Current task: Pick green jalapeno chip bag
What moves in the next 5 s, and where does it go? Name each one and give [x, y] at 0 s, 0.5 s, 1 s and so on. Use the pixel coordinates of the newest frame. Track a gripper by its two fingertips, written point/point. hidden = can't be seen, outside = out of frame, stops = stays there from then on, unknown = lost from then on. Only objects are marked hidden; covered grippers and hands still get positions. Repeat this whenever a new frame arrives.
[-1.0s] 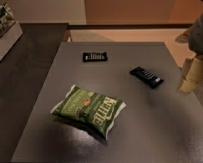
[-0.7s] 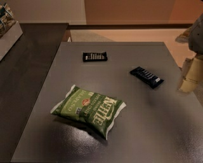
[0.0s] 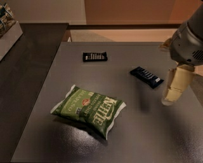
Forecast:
green jalapeno chip bag: [89, 109] [89, 109] [89, 109] [89, 109] [89, 109] [87, 107] [87, 107] [87, 106] [88, 102] [85, 88] [84, 73]
robot gripper: [167, 103]/[160, 47] [152, 118]/[140, 63] [137, 133]/[124, 78] [121, 135]/[111, 82] [109, 136]/[101, 83] [103, 133]/[97, 87] [98, 123]/[95, 93] [95, 111]/[94, 98] [94, 104]/[94, 96] [91, 91]/[92, 83] [90, 75]/[90, 67]

